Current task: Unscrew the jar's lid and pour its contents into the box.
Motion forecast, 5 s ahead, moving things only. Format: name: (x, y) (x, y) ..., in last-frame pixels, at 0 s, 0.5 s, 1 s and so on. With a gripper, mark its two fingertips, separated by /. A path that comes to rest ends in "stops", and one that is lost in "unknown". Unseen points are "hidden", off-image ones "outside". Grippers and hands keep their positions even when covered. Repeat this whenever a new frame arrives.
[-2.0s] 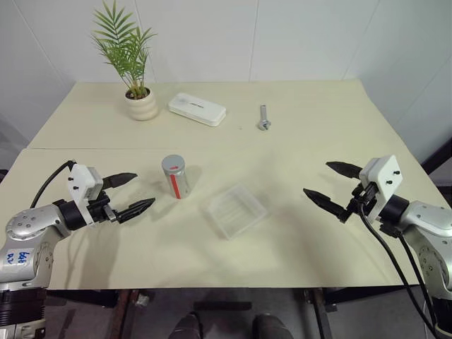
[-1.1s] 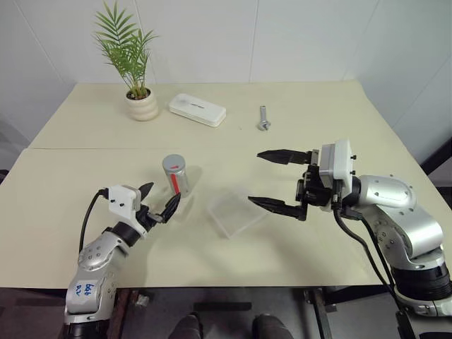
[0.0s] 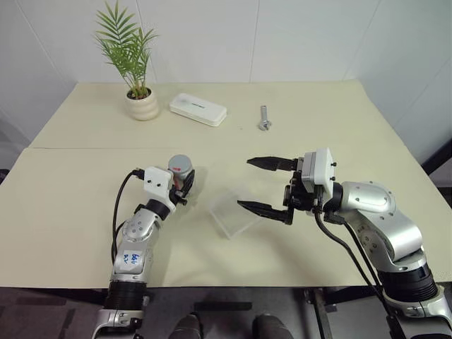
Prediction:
silver jar with red stripe: (182, 179) (175, 160) (197, 172) (206, 174) (204, 170) (207, 175) (210, 187) (213, 186) (210, 182) stops
grey lid with red arrow: (180, 165) (170, 144) (192, 154) (201, 154) (201, 151) (205, 155) (210, 167) (212, 166) (210, 163) stops
left gripper: (169, 168)/(194, 169) (165, 145)/(189, 155) (189, 156)/(207, 171) (198, 155)/(215, 174) (198, 152)/(214, 171) (204, 156)/(217, 177) (216, 167)/(223, 191) (219, 167)/(226, 189) (216, 165)/(224, 186) stops
right gripper: (246, 161)/(237, 201) (240, 129)/(222, 162) (211, 135)/(192, 164) (201, 136)/(181, 164) (201, 138)/(183, 162) (199, 143)/(188, 165) (197, 155)/(196, 183) (188, 148)/(186, 184) (187, 140)/(183, 177) (203, 139)/(201, 171) (228, 138)/(228, 169)

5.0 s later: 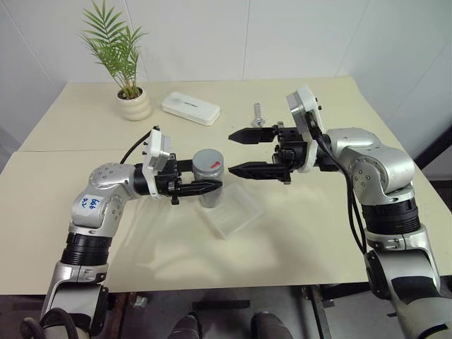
grey lid with red arrow: (208, 162) (207, 162) (206, 161) (206, 160) (208, 161) (208, 162) (208, 162) (208, 161) (207, 162) (207, 162) (212, 153)
right gripper: (228, 138)/(228, 169) (226, 137)/(224, 168) (223, 137)/(219, 167) (221, 137)/(215, 166) (203, 142)/(198, 173) (197, 143)/(193, 174) (205, 142)/(202, 172) (211, 145)/(208, 175) (207, 145)/(204, 175) (198, 145)/(196, 174) (203, 138)/(200, 159)

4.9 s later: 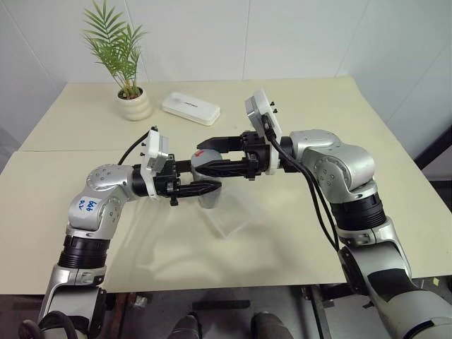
silver jar with red stripe: (208, 182) (206, 183) (203, 178) (201, 174) (200, 163) (209, 155) (224, 155) (229, 168) (219, 151) (158, 143) (134, 146)
grey lid with red arrow: (206, 162) (234, 117) (280, 153) (326, 189) stops
left gripper: (214, 165)/(222, 184) (212, 167)/(220, 186) (209, 162)/(217, 181) (206, 157)/(215, 175) (206, 147)/(214, 166) (220, 143)/(222, 164) (235, 151)/(241, 159) (239, 167)/(246, 173) (226, 155)/(234, 143) (151, 134)/(168, 133) (121, 147)/(143, 152)
right gripper: (196, 146)/(194, 169) (229, 103)/(222, 121) (281, 140)/(266, 153) (333, 177)/(309, 185) (300, 163)/(286, 192) (292, 173)/(277, 200) (293, 168)/(275, 194) (293, 166)/(275, 189) (291, 166)/(274, 190) (287, 170)/(277, 204) (288, 174)/(280, 210)

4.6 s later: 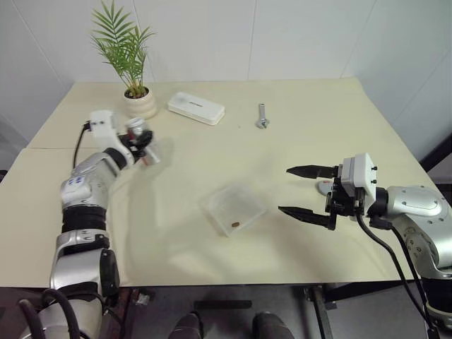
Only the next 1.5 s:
silver jar with red stripe: (143, 142) (132, 147) (120, 152) (119, 153)
grey lid with red arrow: (326, 189) (328, 190) (331, 190) (337, 193)
left gripper: (133, 129)/(153, 132) (118, 151)/(141, 157) (104, 173)/(129, 183) (118, 180)/(141, 201)
right gripper: (286, 170)/(278, 207) (288, 175)/(280, 211) (291, 179)/(283, 215) (301, 182)/(292, 216)

